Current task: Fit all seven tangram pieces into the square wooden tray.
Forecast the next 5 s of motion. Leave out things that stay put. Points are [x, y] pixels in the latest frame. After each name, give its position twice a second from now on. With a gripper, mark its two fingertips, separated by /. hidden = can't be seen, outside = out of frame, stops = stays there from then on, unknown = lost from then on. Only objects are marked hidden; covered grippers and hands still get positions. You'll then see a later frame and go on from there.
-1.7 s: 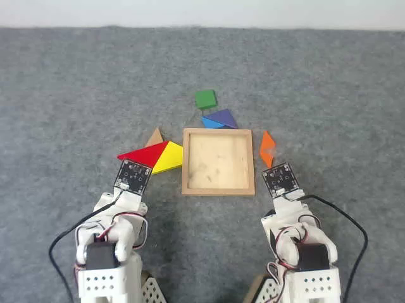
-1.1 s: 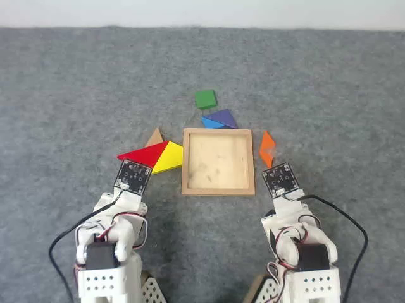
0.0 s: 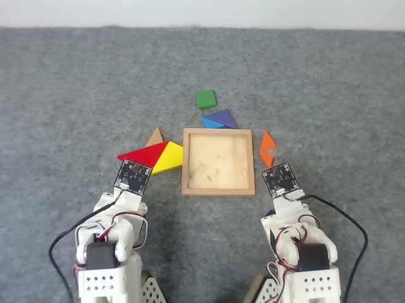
right gripper: [281, 187]/[273, 190] [281, 187]/[273, 190] [281, 187]/[273, 190] [281, 188]/[272, 193] [282, 184]/[268, 192] [280, 176]/[264, 181] [276, 172]/[258, 178] [263, 175]/[245, 183] [264, 177]/[246, 184] [267, 178]/[249, 184] [265, 176]/[246, 180]

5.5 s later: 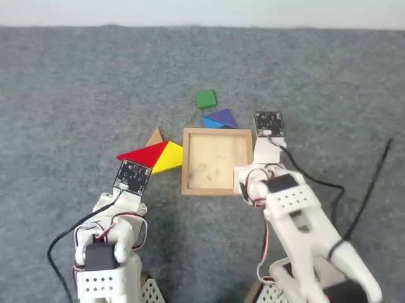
square wooden tray: [218, 162] [218, 162] [218, 169] [215, 183] [213, 194] [216, 196] stops
left gripper: [130, 184]/[138, 186] [130, 184]/[138, 186] [130, 184]/[138, 186] [122, 166]/[133, 167] [116, 143]/[133, 144] [123, 139]/[145, 144] [128, 147]/[150, 160] [132, 155]/[149, 179] [133, 155]/[153, 179] [134, 154]/[154, 177] [133, 152]/[154, 175]
right gripper: [263, 173]/[243, 175] [256, 172]/[244, 174] [256, 173]/[247, 174] [256, 175]/[248, 178] [259, 177]/[251, 180] [267, 172]/[258, 175] [268, 169]/[259, 171] stops

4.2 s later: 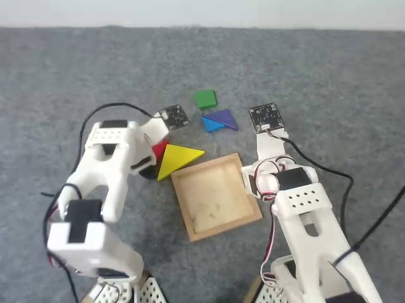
large red triangle: [146, 158] [146, 158] [146, 158] [146, 158] [146, 159] [145, 162] [146, 175] [146, 182] [145, 182] [141, 180] [141, 180]
left gripper: [134, 155]/[154, 179] [134, 153]/[154, 176] [133, 151]/[154, 174] [133, 151]/[154, 175] [134, 153]/[154, 178] [133, 154]/[150, 177] [132, 164]/[146, 184] [131, 177]/[150, 197] [127, 182]/[158, 187] [123, 187]/[156, 184] [122, 199]/[155, 196]

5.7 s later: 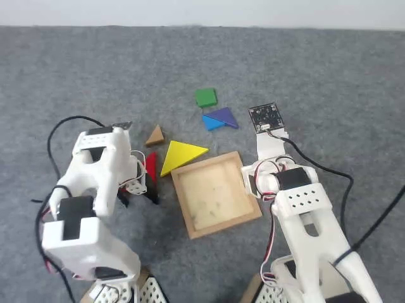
square wooden tray: [216, 195] [216, 195] [216, 195] [216, 195] [216, 195] [216, 195] [217, 195] [217, 196] [224, 211] [227, 220] [227, 220]
large red triangle: [141, 176] [142, 170] [142, 170] [148, 159] [154, 149] [160, 138] [160, 139] [157, 144] [154, 157] [142, 171] [142, 171]
large yellow triangle: [180, 155] [180, 155] [180, 155] [180, 155] [180, 156] [180, 156] [181, 156] [183, 159] [184, 177] [173, 202] [173, 202]
small brown triangle: [156, 137] [156, 137] [156, 137] hidden hidden hidden [156, 122] hidden hidden [154, 126] [154, 126]
left gripper: [127, 207]/[158, 204] [120, 182]/[151, 186] [108, 179]/[139, 179] [121, 164]/[151, 162] [133, 149]/[164, 144] [146, 133]/[177, 126] [141, 133]/[172, 127] [140, 140]/[170, 135] [137, 155]/[171, 152] [121, 167]/[153, 169] [116, 177]/[147, 179]
right gripper: [268, 169]/[259, 171] [268, 169]/[259, 171] [268, 169]/[259, 171] [268, 169]/[259, 171] [268, 169]/[259, 171] [268, 169]/[259, 171] [268, 168]/[260, 171] [270, 167]/[262, 170] [271, 167]/[262, 170] [271, 167]/[262, 170] [254, 172]/[243, 177]

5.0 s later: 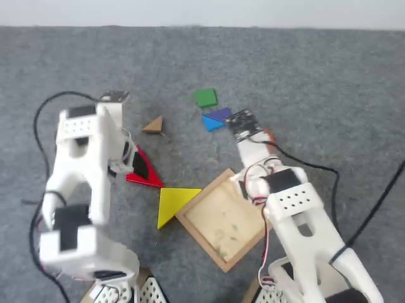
square wooden tray: [227, 220] [227, 220] [227, 220] [225, 213] [223, 202] [221, 194] [218, 195] stops
large red triangle: [142, 171] [141, 172] [139, 173] [138, 173] [136, 174] [135, 174] [135, 174] [134, 174] [136, 174] [138, 173] [149, 177]
large yellow triangle: [173, 202] [173, 202] [173, 202] [172, 196] [171, 185] [170, 177] [170, 177] [170, 177] [170, 177] [170, 177] [175, 177]
left gripper: [116, 177]/[147, 179] [119, 179]/[151, 169] [121, 179]/[152, 170] [120, 181]/[153, 172] [119, 183]/[153, 174] [118, 186]/[153, 176] [117, 189]/[154, 179] [117, 186]/[152, 179] [118, 183]/[149, 178] [119, 178]/[145, 176] [128, 177]/[152, 179]
right gripper: [254, 172]/[243, 177] [244, 179]/[233, 186] [244, 180]/[234, 187] [247, 180]/[238, 185] [254, 179]/[246, 182] [259, 179]/[250, 179] [255, 179]/[246, 179] stops

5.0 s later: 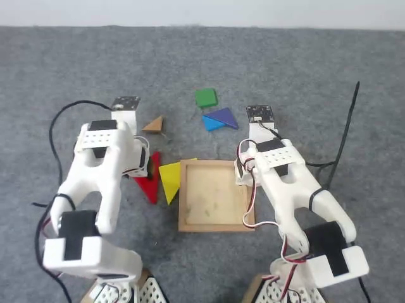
square wooden tray: [216, 196] [216, 196] [216, 196] [216, 196] [219, 195] [229, 196] [240, 194] [238, 191] stops
large red triangle: [149, 177] [161, 177] [165, 176] [169, 174] [169, 166] [186, 158] [212, 168] [228, 176] [227, 181] [226, 186] [226, 187]
large yellow triangle: [175, 177] [185, 182] [185, 182] [185, 183] [185, 184] [189, 186] [192, 189] hidden hidden hidden [192, 189]
left gripper: [128, 177]/[152, 179] [144, 173]/[165, 175] [150, 173]/[170, 176] [159, 175]/[175, 179] [160, 167]/[175, 171] [178, 161]/[194, 165] [206, 169]/[220, 174] [220, 179]/[235, 184] [214, 184]/[230, 190] [207, 190]/[226, 196] [190, 186]/[212, 191]
right gripper: [254, 179]/[245, 180] [254, 179]/[245, 180] [254, 179]/[245, 180] [254, 179]/[245, 180] [256, 178]/[247, 178] [266, 178]/[257, 179] [278, 177]/[269, 177] stops

